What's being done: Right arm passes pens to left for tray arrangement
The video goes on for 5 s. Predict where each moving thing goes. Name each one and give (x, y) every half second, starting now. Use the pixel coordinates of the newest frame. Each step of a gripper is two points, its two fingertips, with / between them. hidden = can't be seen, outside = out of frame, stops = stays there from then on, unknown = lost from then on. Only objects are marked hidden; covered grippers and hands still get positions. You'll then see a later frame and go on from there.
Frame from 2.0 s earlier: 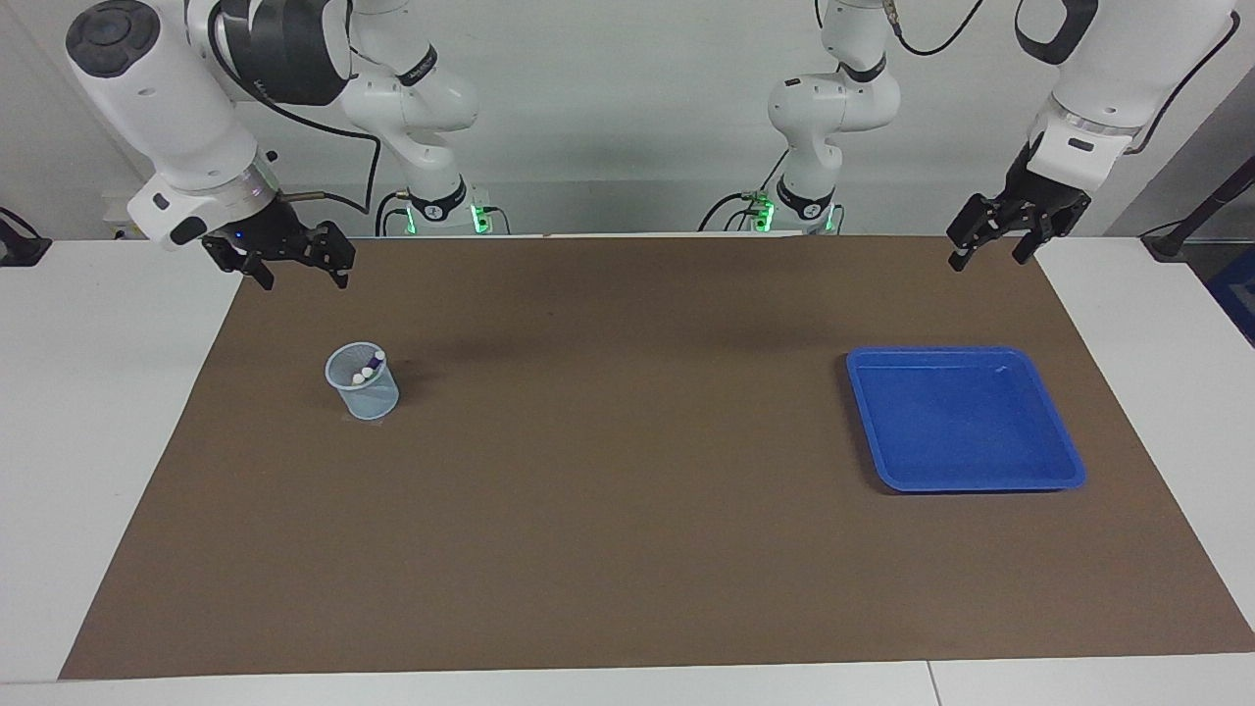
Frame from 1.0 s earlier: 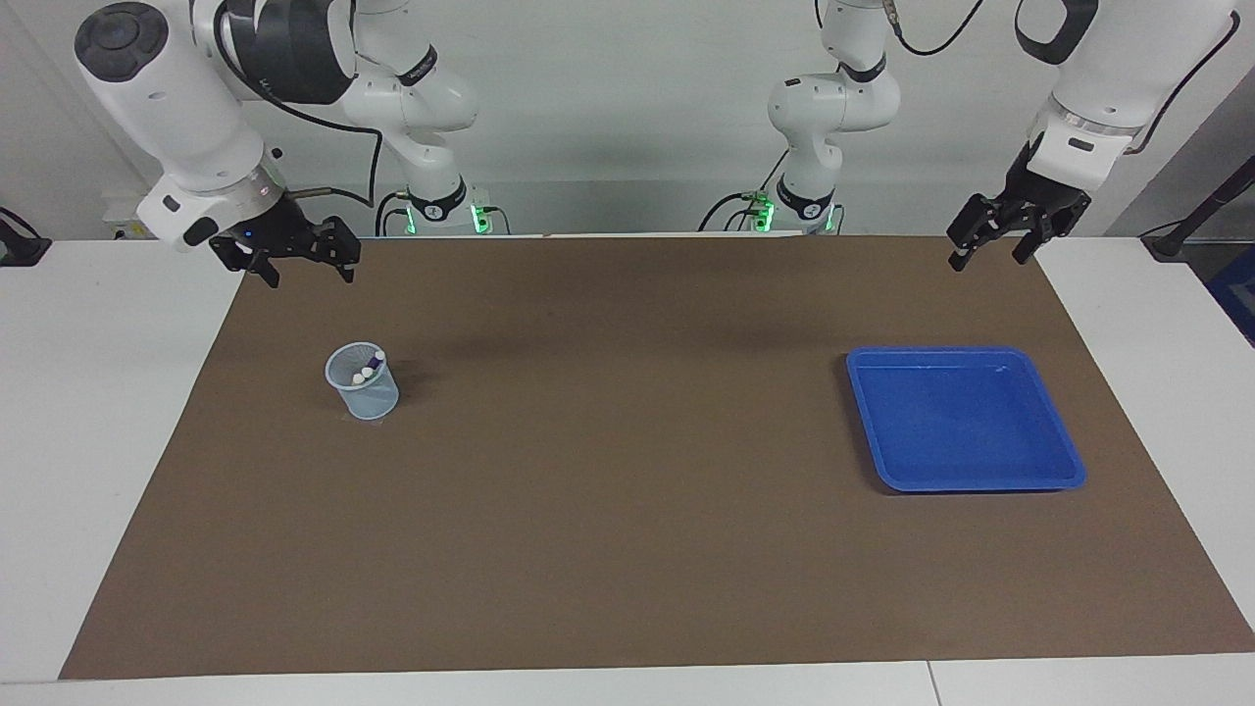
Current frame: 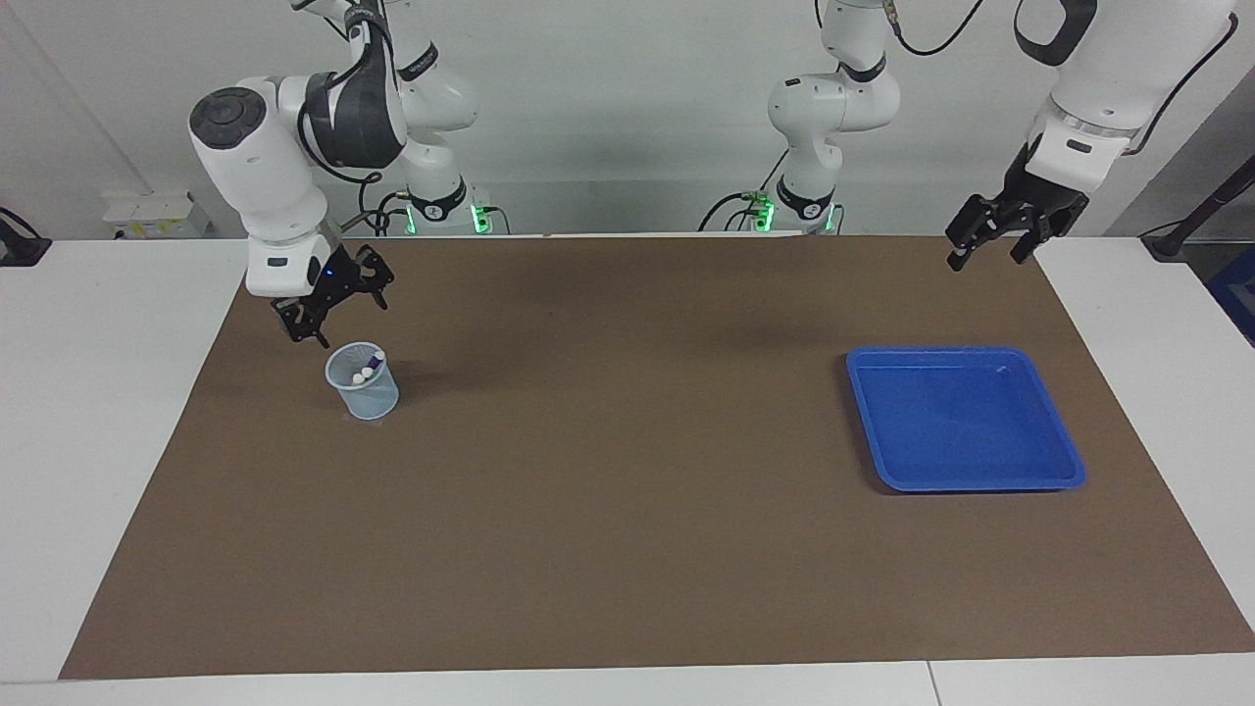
purple pen: (371, 382) (371, 382) (371, 382) (371, 382) (371, 382) (371, 382) (371, 382) (371, 382) (361, 369) (324, 316) (407, 296)
robot's left gripper: (958, 265)/(1016, 258) (956, 264)/(1015, 256) (937, 263)/(993, 254) (858, 254)/(899, 247) (800, 263)/(821, 245) (771, 273)/(779, 249) (753, 281)/(754, 257) (738, 290)/(733, 265) (741, 291)/(734, 265) stops
robot's right gripper: (326, 343)/(380, 308) (390, 343)/(418, 319) (387, 348)/(414, 325) (385, 361)/(409, 342) (384, 367)/(408, 348) (371, 367)/(395, 348) (371, 366)/(390, 350) (374, 364)/(387, 354) (363, 362)/(372, 354) (323, 318)/(333, 310) (398, 300)/(409, 293)

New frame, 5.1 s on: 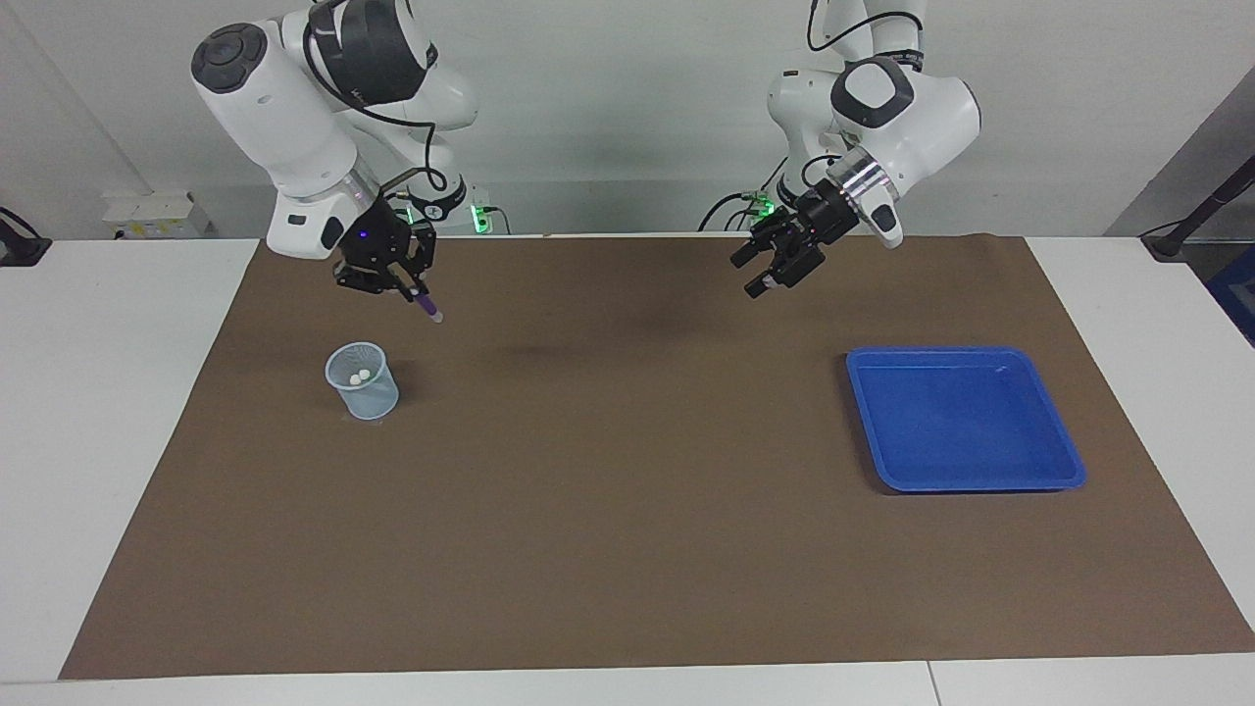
purple pen: (416, 294) (523, 294) (626, 297) (655, 288) (655, 288) (659, 286) (659, 284) (657, 281) (659, 276) (697, 275) (780, 277)
robot's left gripper: (750, 293)/(735, 265) (754, 298)/(733, 268) (724, 300)/(697, 271) (697, 294)/(672, 262) (678, 290)/(655, 261) (662, 296)/(641, 268) (657, 296)/(645, 281) (656, 294)/(651, 288) (643, 287)/(639, 281) (679, 285)/(681, 280) (769, 279)/(776, 275)
robot's right gripper: (409, 298)/(420, 292) (506, 292)/(516, 289) (603, 288)/(613, 286) (631, 278)/(640, 276) (631, 277)/(640, 276) (634, 275)/(643, 273) (633, 276)/(642, 274) (631, 273)/(640, 271) (618, 271)/(649, 266) (520, 281)/(574, 269) (415, 306)/(472, 283)

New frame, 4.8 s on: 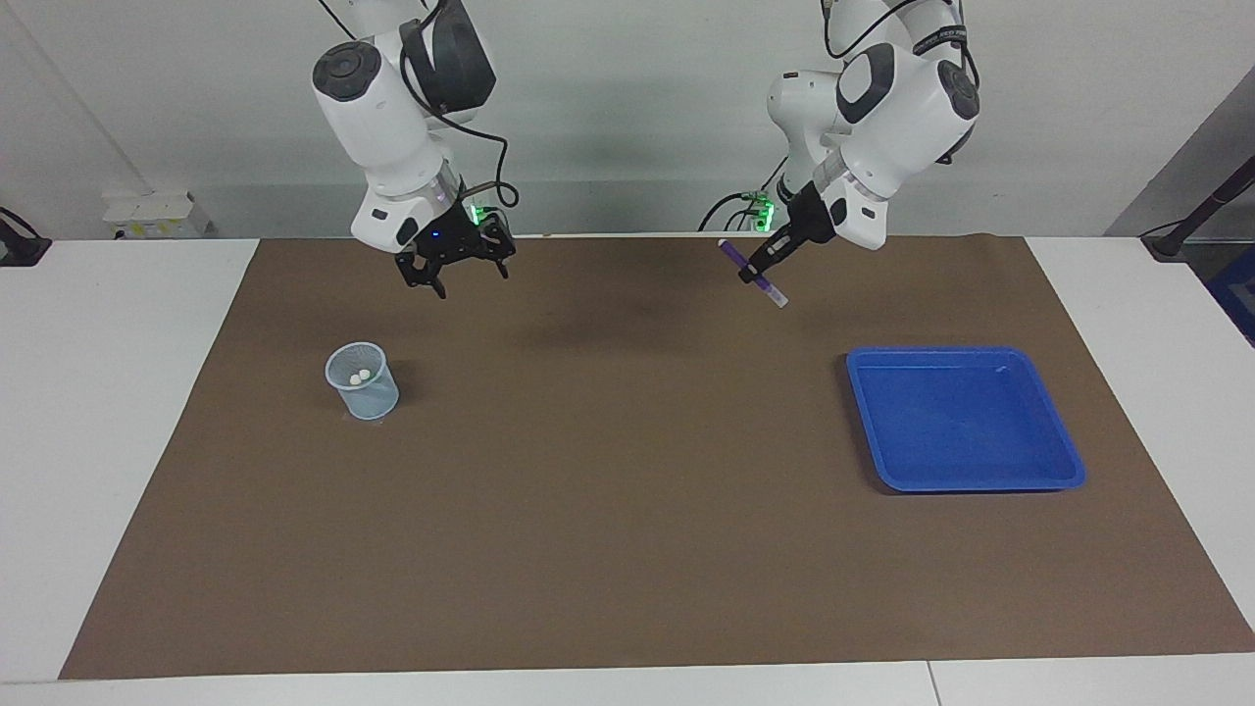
purple pen: (753, 273) (841, 287) (885, 312) (896, 353) (898, 387) (901, 410) (903, 418) (909, 418) (924, 418) (934, 416) (938, 415)
robot's left gripper: (744, 280)/(749, 276) (827, 287)/(836, 285) (873, 305)/(883, 305) (884, 348)/(895, 347) (886, 381)/(896, 381) (888, 412)/(898, 411) (889, 417)/(899, 417) (887, 420)/(919, 418) (881, 418)/(930, 415) (890, 411)/(940, 407) (887, 385)/(937, 381)
robot's right gripper: (447, 294)/(504, 275) (386, 332)/(441, 305) (364, 371)/(414, 339) (366, 377)/(415, 346) (359, 379)/(409, 347) (348, 380)/(398, 347) (343, 381)/(393, 347) (341, 395)/(387, 365) (348, 396)/(385, 372) (341, 391)/(377, 367) (349, 390)/(370, 376)

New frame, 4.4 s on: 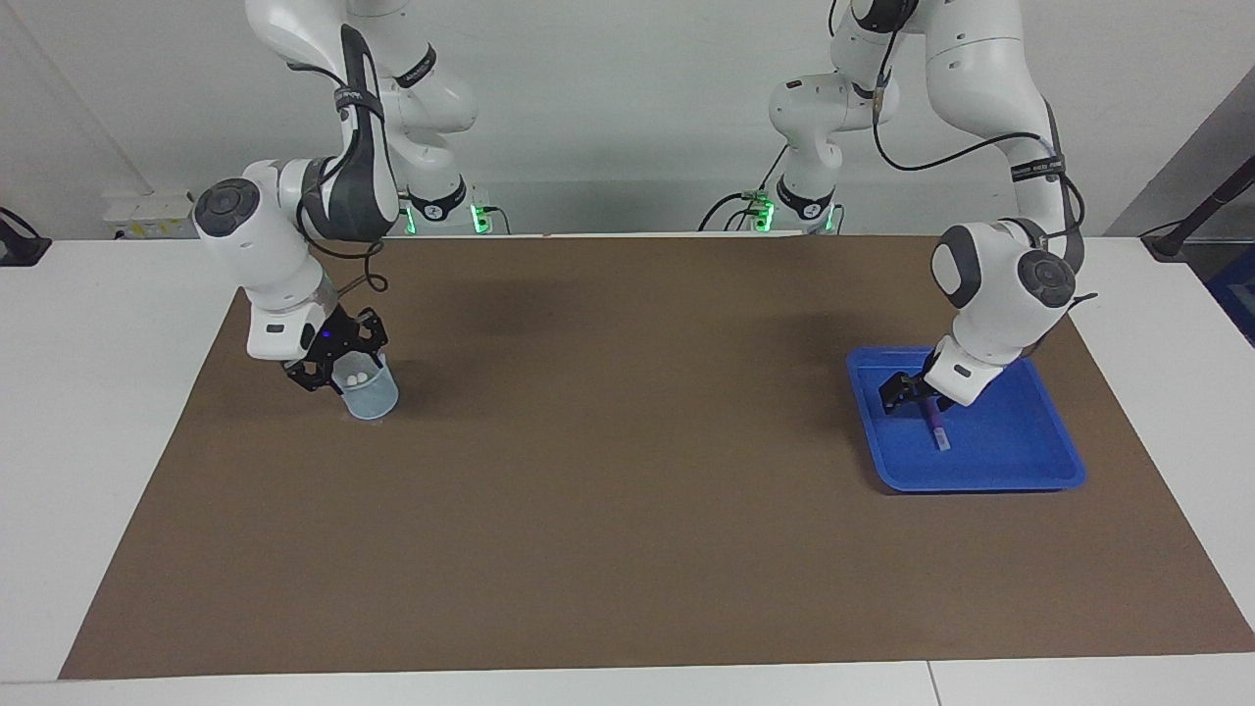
yellow pen: (371, 388) (371, 388) (371, 388) (369, 388) (365, 383) (357, 351) (415, 313) (494, 288) (599, 289) (661, 281) (673, 278)
robot's left gripper: (889, 412)/(939, 409) (889, 391)/(938, 387) (868, 353)/(914, 348) (842, 335)/(873, 319) (803, 308)/(825, 287) (777, 294)/(783, 262) (770, 283)/(769, 246) (773, 291)/(760, 250) (736, 297)/(722, 254) (706, 296)/(691, 255) (681, 293)/(667, 257)
robot's right gripper: (341, 391)/(377, 367) (347, 391)/(373, 374) (350, 387)/(368, 375) (349, 385)/(368, 372) (354, 375)/(364, 368) (346, 346)/(355, 339) (363, 286)/(374, 279) (481, 287)/(491, 282) (585, 283)/(595, 280) (640, 268)/(648, 265) (645, 267)/(653, 264)

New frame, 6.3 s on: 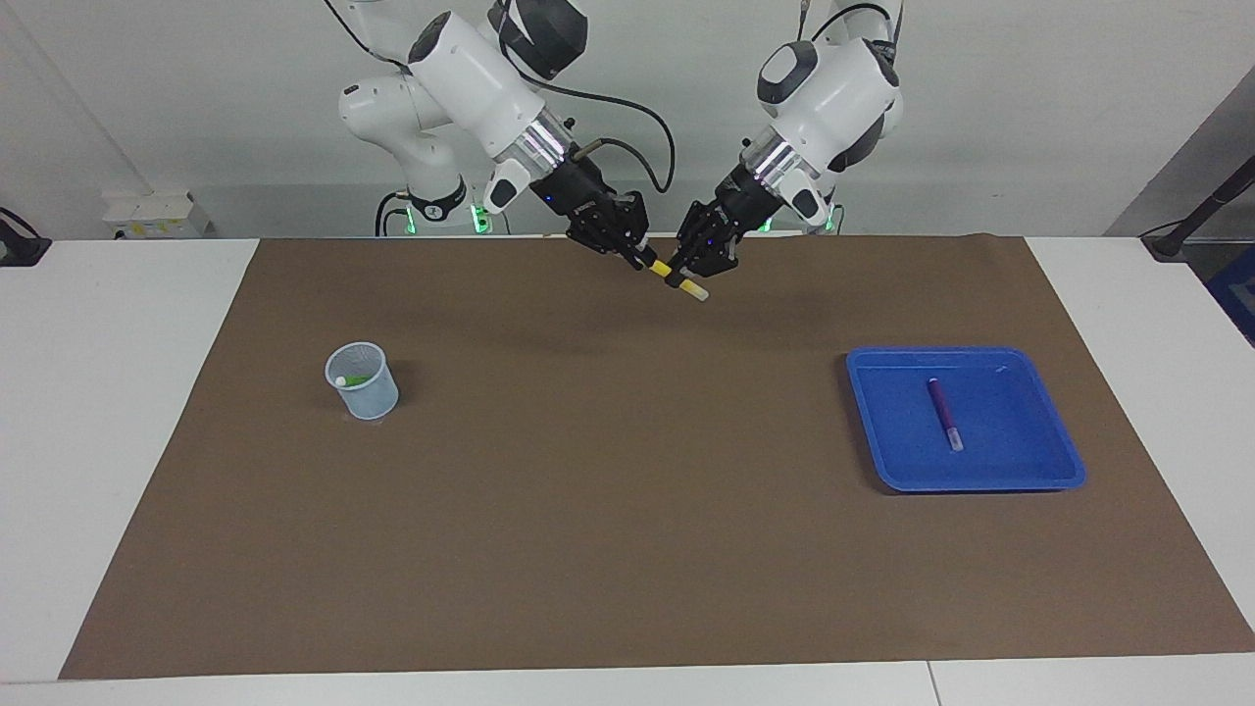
yellow pen: (673, 277) (670, 266) (736, 257) (849, 268) (935, 290) (972, 329) (981, 360) (984, 388) (985, 401) stops
green pen: (361, 388) (361, 388) (361, 388) (361, 388) (361, 388) (361, 388) (361, 388) (361, 388) (362, 387) (363, 372) (374, 331)
robot's left gripper: (669, 285)/(666, 277) (662, 271)/(662, 264) (729, 263)/(735, 260) (854, 268)/(863, 267) (933, 279)/(943, 279) (964, 320)/(975, 320) (975, 355)/(986, 355) (976, 382)/(986, 382) (980, 400)/(990, 400) (978, 406)/(989, 406) (961, 408)/(1006, 403)
robot's right gripper: (645, 266)/(653, 263) (611, 271)/(650, 261) (491, 286)/(547, 275) (366, 309)/(428, 293) (343, 362)/(394, 351) (324, 379)/(370, 368) (324, 383)/(358, 377) (333, 385)/(365, 381) (335, 388)/(353, 386) (339, 378)/(350, 377) (350, 323)/(362, 320)

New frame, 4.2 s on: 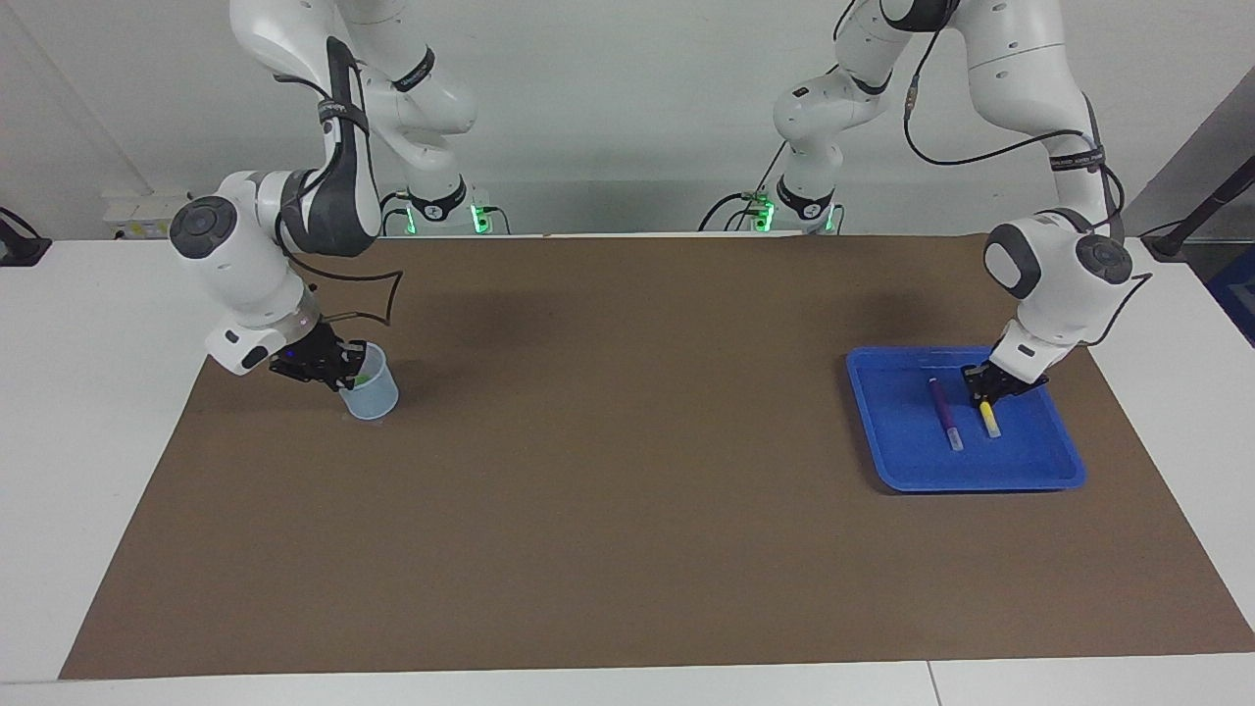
green pen: (363, 386) (363, 359) (385, 303) (482, 299) (582, 299) (679, 297) (723, 286) stops
robot's left gripper: (978, 404)/(987, 404) (971, 409)/(995, 406) (962, 403)/(1013, 399) (922, 396)/(967, 383) (865, 381)/(895, 354) (817, 357)/(828, 318) (787, 347)/(782, 301) (753, 341)/(748, 296) (733, 322)/(731, 281) (728, 314)/(728, 281) (727, 300)/(727, 291)
robot's right gripper: (339, 387)/(350, 386) (340, 357)/(351, 355) (372, 295)/(385, 292) (465, 281)/(475, 279) (574, 288)/(582, 287) (650, 282)/(659, 282) (699, 266)/(707, 265) stops

